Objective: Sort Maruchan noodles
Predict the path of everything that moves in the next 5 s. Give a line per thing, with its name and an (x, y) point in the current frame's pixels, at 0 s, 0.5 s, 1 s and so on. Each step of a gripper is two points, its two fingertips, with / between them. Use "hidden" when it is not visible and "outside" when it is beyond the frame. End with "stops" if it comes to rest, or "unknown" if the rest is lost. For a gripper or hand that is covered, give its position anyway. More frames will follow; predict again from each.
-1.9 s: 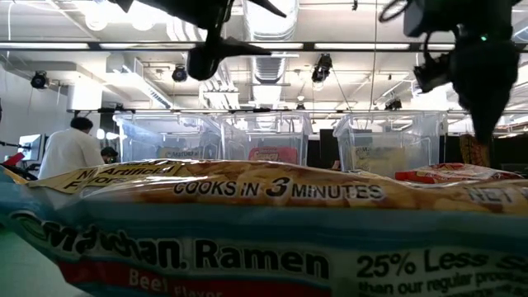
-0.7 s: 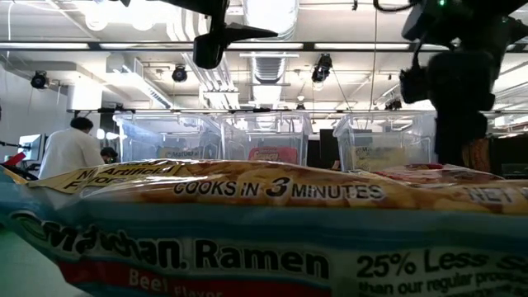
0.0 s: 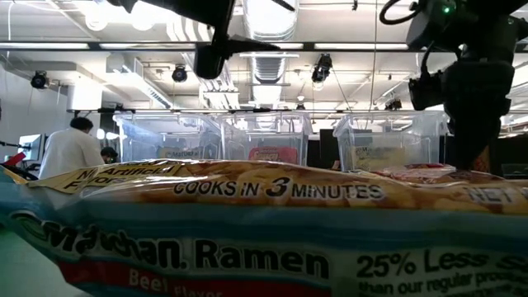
red ramen packet: (431, 176) (388, 177) (386, 176) (384, 176) (381, 176) (377, 175) (358, 170) (343, 164) (336, 160) (330, 157) (325, 153)
robot's left gripper: (283, 46)/(294, 14) (292, 82)/(306, 52) (310, 115)/(325, 82) (342, 125)/(356, 90) (337, 135)/(353, 102) (346, 123)/(361, 89) (342, 132)/(358, 99) (331, 129)/(350, 98) (308, 140)/(330, 115) (304, 156)/(327, 133) (304, 164)/(327, 142)
robot's right gripper: (461, 163)/(462, 167) (405, 167)/(408, 173) (405, 144)/(408, 152) (433, 170)/(434, 175) (441, 186)/(442, 188) (414, 158)/(415, 163) (409, 190)/(410, 192) (412, 219)/(414, 220) (415, 230)/(415, 230) (403, 226)/(403, 226) (375, 210)/(375, 212)

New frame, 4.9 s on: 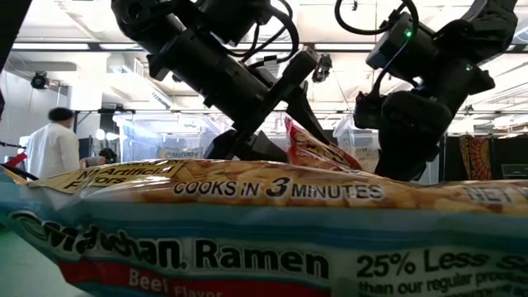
red ramen packet: (324, 154) (327, 147) (330, 139) (332, 132) (321, 101) (302, 82) (273, 91) (266, 108) (269, 133) (266, 146) (261, 156)
robot's left gripper: (304, 164)/(327, 142) (305, 164)/(327, 142) (315, 157)/(324, 149) (319, 112)/(325, 103) (308, 76)/(313, 68) (288, 62)/(292, 57) (266, 79)/(270, 75) (260, 95)/(262, 93) (267, 122)/(269, 121) (270, 137)/(273, 136) (269, 124)/(275, 124)
robot's right gripper: (380, 214)/(381, 215) (363, 203)/(364, 205) (376, 197)/(376, 201) (430, 176)/(428, 181) (434, 177)/(432, 181) (434, 179)/(433, 183) (422, 184)/(422, 186) (427, 195)/(427, 195) (423, 193)/(425, 194) stops

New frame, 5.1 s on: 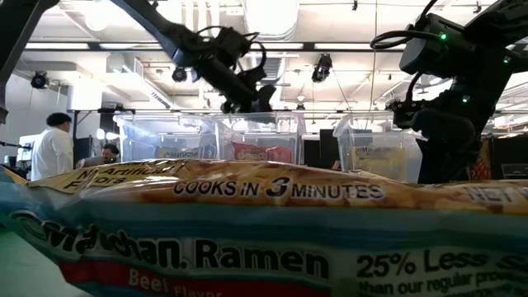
yellow ramen packet: hidden hidden hidden hidden hidden (524, 176) (520, 175) (514, 174) (487, 177) (472, 179) (470, 179)
robot's left gripper: (270, 121)/(276, 120) (279, 89)/(285, 81) (261, 78)/(270, 62) (280, 59)/(292, 36) (399, 55)/(426, 15) (466, 18)/outside (508, 5)/outside outside outside (464, 106)/(503, 71) (414, 166)/(447, 145)
robot's right gripper: (422, 193)/(424, 193) (427, 195)/(430, 196) (404, 169)/(408, 177) (488, 87)/(492, 119) outside outside outside outside outside outside outside

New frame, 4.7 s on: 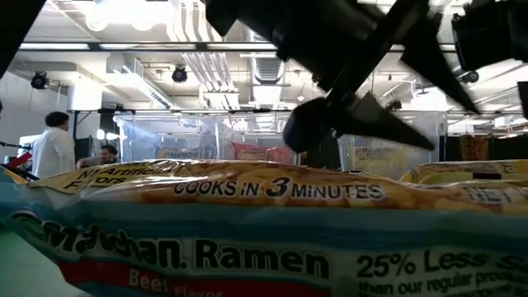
yellow ramen packet: (470, 179) (470, 179) (469, 179) (472, 176) (478, 170) (476, 169) (469, 166) (462, 163) (457, 161) stops
robot's left gripper: (435, 141)/(470, 116) (400, 181)/(432, 164) (426, 127)/(457, 105) (417, 173)/(448, 158) (406, 192)/(437, 179) (403, 196)/(434, 183) (400, 196)/(429, 183) (391, 208)/(419, 196) (385, 215)/(411, 203) stops
robot's right gripper: outside outside outside outside outside outside outside (508, 114)/(526, 137) (463, 132)/(487, 156) (427, 152)/(449, 180) (435, 161)/(445, 176)

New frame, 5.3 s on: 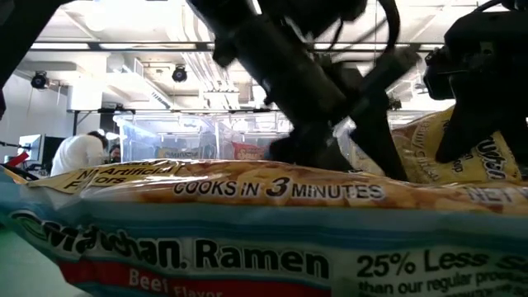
red ramen packet: (260, 158) (260, 158) (260, 158) (260, 158) (257, 158) (252, 158) (251, 158) (249, 156) stops
yellow ramen packet: (454, 149) (460, 122) (441, 64) (419, 74) (399, 98) (389, 132) (385, 152) (383, 164) stops
clear plastic bin with red label: (259, 146) (259, 146) (259, 146) (259, 146) (257, 146) (253, 146) (252, 146) (250, 144) (246, 145) stops
robot's left gripper: (373, 187)/(398, 175) (350, 151)/(373, 138) (314, 145)/(330, 140) (314, 144)/(326, 141) (310, 144)/(323, 140) (303, 147)/(316, 144) (301, 149)/(314, 146) (300, 142)/(313, 139) (296, 114)/(309, 108) (319, 83)/(332, 72) (323, 68)/(339, 51)
robot's right gripper: (445, 165)/(451, 175) (453, 113)/(458, 125) (435, 57)/(439, 62) (404, 52)/(408, 52) (395, 95)/(396, 93) (391, 126)/(389, 124) (391, 131)/(387, 128) (384, 117)/(382, 112) (365, 76)/(369, 78) (373, 45)/(377, 52) (526, 39)/(519, 59)

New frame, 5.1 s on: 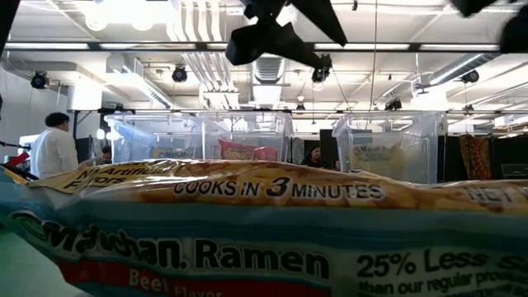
orange ramen packet: hidden hidden hidden hidden hidden (472, 177) (472, 177) (421, 180) (408, 181) stops
robot's left gripper: (324, 62)/(342, 45) (349, 5)/outside outside outside outside (322, 17)/outside (325, 4)/outside (322, 1)/outside (290, 44)/(311, 21) (295, 64)/(314, 46) (376, 99)/(397, 74)
robot's right gripper: outside outside outside outside (447, 166)/(438, 158) outside/(499, 111) outside/(502, 183) (431, 184)/(423, 182) (395, 126)/(396, 132) (421, 150)/(420, 155) (433, 163)/(428, 167)

